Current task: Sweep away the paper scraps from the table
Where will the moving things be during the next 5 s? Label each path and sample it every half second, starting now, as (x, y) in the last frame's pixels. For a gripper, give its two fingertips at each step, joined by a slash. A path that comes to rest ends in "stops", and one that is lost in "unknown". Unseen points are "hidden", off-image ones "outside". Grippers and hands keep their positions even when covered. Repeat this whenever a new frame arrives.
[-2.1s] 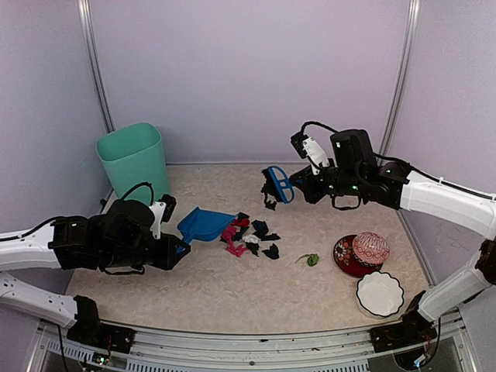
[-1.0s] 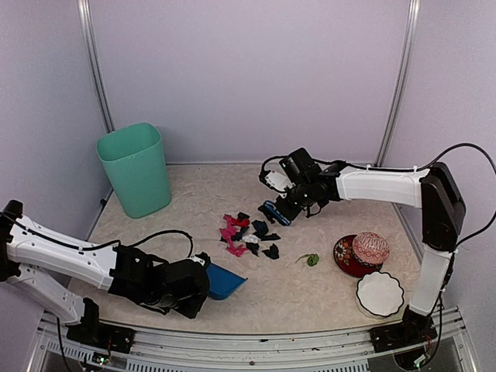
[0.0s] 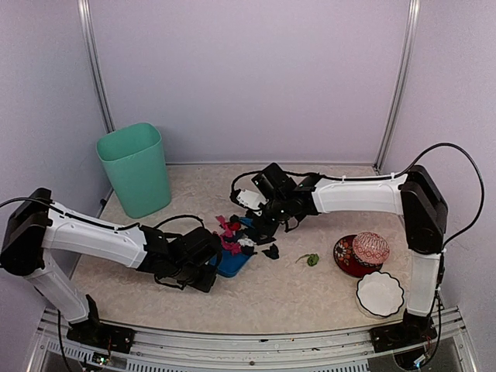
blue dustpan: (229, 260) (231, 258) (232, 257) (231, 247) (231, 236) (217, 205) (184, 146) (164, 138) (144, 130) (140, 121) (135, 109)
blue hand brush: (252, 227) (245, 240) (254, 237) (268, 230) (282, 224) (293, 217) (300, 211) (298, 212) (297, 212) stops
white paper scrap: (246, 242) (236, 250) (236, 253) (236, 243) (235, 231) (220, 199) (185, 140) hidden hidden hidden hidden
pink paper scrap: (231, 246) hidden (222, 254) (220, 244) (217, 232) (202, 203) (167, 148) (164, 184) (161, 218) stops
black paper scrap: (271, 252) (272, 262) stops
black paper scrap: (248, 250) (232, 260) (232, 262) (232, 251) (232, 240) (218, 209) (185, 150) hidden hidden hidden hidden
black paper scrap: hidden hidden (250, 243) (259, 234) (269, 225) (278, 217) (285, 208) (284, 208) (282, 208) stops
navy paper scrap: (251, 233) hidden (251, 250) (259, 241) (268, 231) (276, 222) (283, 214) (281, 215) (280, 215) (280, 215) (276, 217)
navy paper scrap: (234, 236) (223, 239) (223, 240) (224, 229) (225, 216) (211, 185) (175, 129) (156, 128) (138, 127) hidden hidden
black paper scrap: (264, 240) (249, 249) (249, 252) (250, 242) (250, 230) (236, 198) (202, 136) (172, 128) (143, 121) (131, 126) hidden
robot's left gripper: (207, 278)/(211, 280) (211, 276)/(215, 278) (213, 277)/(217, 279) (214, 277)/(218, 279) (216, 269)/(220, 271) (206, 234)/(211, 235) (170, 175)/(175, 175) (143, 155)/(147, 154) (136, 148)/(138, 146) (136, 143)/(136, 139) (132, 128)/(130, 124)
robot's right gripper: (255, 223)/(256, 222) (246, 241)/(247, 240) (261, 236)/(262, 235) (280, 226)/(281, 225) (291, 226)/(292, 225) (313, 218)/(314, 217) (314, 215)/(315, 214) (311, 214)/(312, 213) (311, 217)/(312, 216) (310, 217)/(311, 217) (307, 217)/(308, 217)

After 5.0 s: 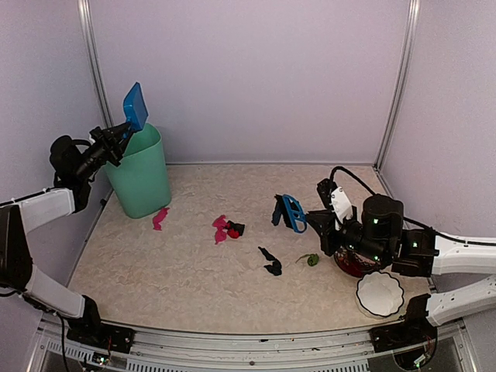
blue dustpan: (135, 109) (136, 106) (132, 117) (124, 137) (125, 140) (125, 143) (126, 145) (130, 145) (152, 149) (189, 160) (206, 176)
blue hand brush: (293, 213) (283, 215) (243, 210) (184, 199) (173, 210) (164, 222) (181, 230) (230, 238) (277, 227) (319, 226) (327, 248)
red paper scrap: (233, 233) (233, 233) (233, 233) (233, 233) hidden hidden hidden hidden (270, 237) stops
pink paper scrap: (220, 229) (220, 229) (220, 229) (220, 229) hidden hidden (222, 235) (244, 238) (258, 238) stops
pink paper scrap: (160, 219) (160, 219) (160, 219) (160, 219) (161, 217) (162, 215) (172, 217) (209, 225) (230, 233) stops
black paper scrap: (237, 228) (237, 228) (237, 228) (237, 228) hidden hidden hidden hidden (285, 234) stops
black paper scrap: (279, 209) (268, 211) (228, 208) (172, 200) (165, 207) (159, 215) (174, 218) (218, 225) (239, 231) stops
navy paper scrap: (276, 217) (265, 219) (222, 223) (162, 232) (156, 233) (152, 234) (170, 236) (219, 246) (254, 254) (261, 256) (261, 256)
robot's left gripper: (132, 128)/(130, 124) (130, 129)/(129, 125) (128, 150)/(128, 147) (113, 163)/(115, 161) (108, 169)/(111, 168) (112, 173)/(114, 171) (111, 173)/(114, 171) (114, 173)/(117, 171) (131, 173)/(134, 172) (174, 186)/(178, 185) (189, 200)/(194, 200)
robot's right gripper: (306, 217)/(307, 216) (298, 218)/(299, 217) (254, 211)/(255, 211) (195, 197)/(195, 197) (168, 204)/(168, 205) (171, 223)/(171, 224) (189, 226)/(189, 227) (246, 232)/(246, 233) (293, 230)/(293, 230) (338, 225)/(339, 225) (338, 247)/(339, 247)

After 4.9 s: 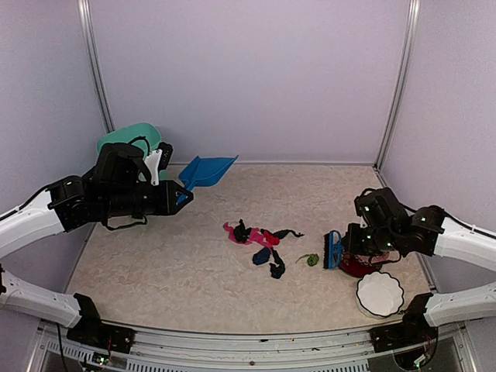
blue dustpan: (205, 172) (211, 191) (209, 204) (207, 209) (207, 210) (208, 221) (212, 240) (220, 269) (230, 279) (239, 276) (239, 275)
blue hand brush: (335, 250) (302, 244) (291, 229) (302, 237) (301, 274) (289, 248) (295, 219) (316, 220) (299, 230) (265, 244) (253, 251)
green paper scrap: (311, 260) (285, 253) (274, 247) (273, 247) (274, 247) (273, 247) (273, 246) (274, 246) (274, 246) (265, 257) (255, 271)
red paper scrap: (270, 237) (270, 237) (270, 237) (270, 237) (270, 237) (270, 237) (270, 237) (270, 237) (270, 238) (257, 250) (244, 264)
pink paper scrap: (259, 237) (259, 237) (259, 237) (259, 237) (259, 237) (259, 237) (259, 237) (259, 237) (259, 237) (246, 245) (232, 259)
black paper scrap: (277, 267) (277, 267) (276, 266) (276, 266) (276, 266) (272, 259) (269, 254) (269, 254) (269, 254) (255, 265) (241, 277)
black paper scrap: (285, 234) (285, 234) (285, 234) (285, 234) (285, 234) (285, 234) (285, 234) (285, 234) (280, 234) hidden (266, 262)
black paper scrap: (242, 232) (242, 232) (242, 232) (242, 232) (242, 232) (242, 232) (242, 232) (242, 232) (242, 232) (234, 233) (230, 234)
navy paper scrap: (261, 256) (261, 256) (260, 256) (260, 257) (260, 257) (254, 255) (250, 254) (250, 254) (250, 254) (243, 261) (233, 272)
robot's left gripper: (187, 196)/(191, 196) (194, 212)/(198, 213) (192, 225)/(196, 226) (189, 233)/(194, 233) (190, 232)/(194, 233) (192, 241)/(197, 242) (191, 257)/(196, 258) (198, 295)/(202, 297) (207, 299)/(211, 301) (217, 295)/(222, 297) (218, 295)/(222, 297)
robot's right gripper: (344, 241)/(345, 242) (313, 241)/(314, 241) (295, 219)/(296, 219) (314, 224)/(315, 224) (310, 266)/(311, 266) (285, 242)/(286, 242) (302, 210)/(303, 209) (322, 215)/(323, 214) (300, 225)/(301, 224) (269, 240)/(270, 239) (256, 255)/(256, 254)

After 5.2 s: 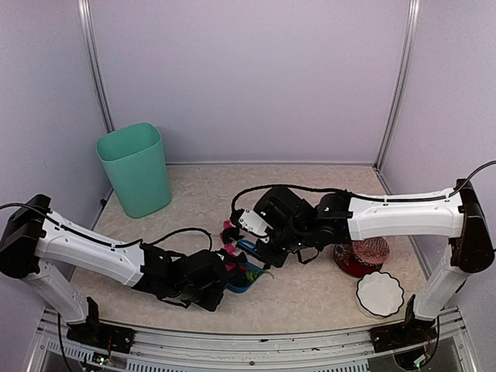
blue dustpan: (238, 275) (229, 277) (222, 272) (222, 269) (221, 267) (215, 261) (208, 245) (198, 212) (175, 168) (157, 141) (147, 131)
blue hand brush: (252, 250) (245, 209) (233, 225) (228, 242) (235, 249) (245, 232) (262, 221) (272, 217) stops
green paper scrap: (253, 275) (243, 276) (235, 271) (233, 268) (230, 270) (226, 263) (219, 244) (209, 209) (186, 164) (164, 137) (147, 125)
red paper scrap: (242, 267) (232, 268) (224, 264) (222, 261) hidden (214, 258) (206, 241) (196, 207) (173, 163) (153, 138) (142, 130)
pink paper scrap: (229, 263) (219, 263) (211, 259) (210, 258) (208, 260) (200, 258) (193, 242) (181, 209) (158, 166) (141, 141) (132, 134)
pink paper scrap: (228, 236) (226, 239) (222, 241) (215, 248) hidden (232, 243) (230, 240) (220, 231) (213, 227) stops
black paper scrap: (239, 279) (229, 280) (221, 275) (220, 272) (218, 271) (213, 266) (207, 249) (196, 215) (173, 170) (152, 142) (139, 130)
black paper scrap: (230, 234) (231, 234) (229, 237) (223, 251) (225, 258) (225, 249) (223, 233) (230, 227) stops
navy paper scrap: (231, 274) (221, 275) (213, 271) (212, 268) (212, 270) (205, 266) (198, 249) (187, 215) (164, 171) (146, 145) (137, 136)
robot's left gripper: (216, 294)/(220, 296) (205, 294)/(209, 296) (199, 290)/(203, 292) (200, 287)/(204, 288) (202, 286)/(206, 287) (196, 284)/(200, 285) (191, 270)/(196, 270) (184, 237)/(188, 237) (159, 190)/(164, 190) (138, 162)/(142, 161) (133, 149)/(136, 146)
robot's right gripper: (259, 246)/(259, 245) (247, 204)/(248, 203) (233, 219)/(234, 218) (231, 242)/(231, 241) (239, 247)/(239, 246) (250, 229)/(251, 228) (270, 221)/(271, 220) (281, 218)/(281, 217) (280, 217)/(281, 216) (279, 216)/(280, 215) (281, 220)/(282, 219)

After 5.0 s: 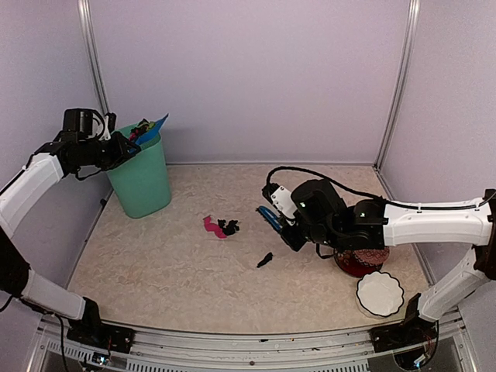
blue dustpan: (149, 133) (136, 116) (131, 111) (127, 102) (131, 102) (141, 128) (157, 151) (175, 170) (192, 184) (209, 205) (217, 252)
blue hand brush: (271, 219) (273, 220) (273, 221) (269, 216) (254, 194) (234, 197) (224, 210) (229, 229) (245, 250) (266, 222) (283, 217)
green paper scrap: (150, 126) (131, 112) hidden hidden hidden hidden hidden hidden hidden hidden hidden
pink paper scrap: (133, 135) (126, 128) (133, 145) hidden hidden hidden hidden hidden hidden hidden hidden
pink paper scrap: (213, 227) (213, 227) (213, 227) (213, 227) (213, 227) (213, 227) (213, 227) (222, 240) (238, 264) stops
black paper scrap: (141, 132) (128, 126) (126, 152) hidden hidden hidden hidden hidden hidden hidden hidden
black paper scrap: (229, 227) (229, 227) (229, 227) (229, 227) (229, 227) (229, 227) hidden hidden hidden (257, 257) (257, 257)
robot's left gripper: (136, 152)/(139, 149) (128, 139)/(129, 135) (126, 131)/(125, 127) (125, 123)/(123, 119) (125, 126)/(124, 123) (129, 149)/(130, 146) (143, 178)/(146, 177) (157, 193)/(160, 193) (172, 205)/(176, 205) (187, 226)/(191, 227) (193, 274)/(198, 277)
robot's right gripper: (280, 220)/(281, 219) (282, 220)/(283, 219) (283, 221)/(284, 220) (280, 219)/(281, 218) (262, 192)/(263, 190) (234, 196)/(234, 195) (226, 217)/(226, 216) (227, 232)/(227, 230) (250, 259)/(249, 258) (278, 224)/(278, 223) (291, 221)/(292, 220)

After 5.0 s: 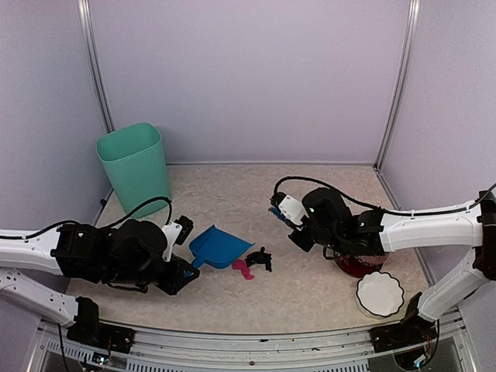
blue dustpan: (217, 248) (216, 289) (214, 294) (222, 290) (230, 288) (230, 286) (231, 279) (226, 264) (213, 192) (180, 125) (161, 120)
blue hand brush: (283, 216) (282, 227) (275, 234) (261, 248) (243, 262) (238, 266) (251, 245) (283, 232) (300, 230) (295, 230) (293, 235)
pink paper scrap: (241, 265) (241, 265) (241, 265) (238, 270) (229, 282) (227, 289) (226, 284) (221, 268) (207, 198) (172, 131) (146, 127)
black paper scrap: (267, 263) (267, 263) (267, 263) (262, 266) (247, 275) (240, 279) (246, 274) (243, 258) (232, 182) (196, 113) (162, 116)
black paper scrap: (257, 257) (257, 257) (257, 257) (251, 261) (236, 272) (230, 277) (231, 272) (227, 257) (215, 187) (180, 120) (153, 121)
robot's left gripper: (193, 271)/(197, 273) (190, 308)/(194, 311) (189, 313)/(193, 315) (199, 309)/(203, 312) (205, 307)/(209, 310) (207, 306)/(211, 308) (209, 300)/(213, 302) (207, 286)/(211, 288) (199, 218)/(204, 219) (170, 147)/(175, 147) (150, 137)/(154, 135)
robot's right gripper: (291, 220)/(292, 219) (289, 227)/(290, 226) (281, 235)/(282, 234) (269, 249)/(270, 248) (249, 263)/(250, 262) (245, 266)/(245, 265) (260, 245)/(261, 244) (293, 232)/(294, 232) (309, 229)/(310, 229) (304, 229)/(305, 229) (301, 232)/(302, 232)

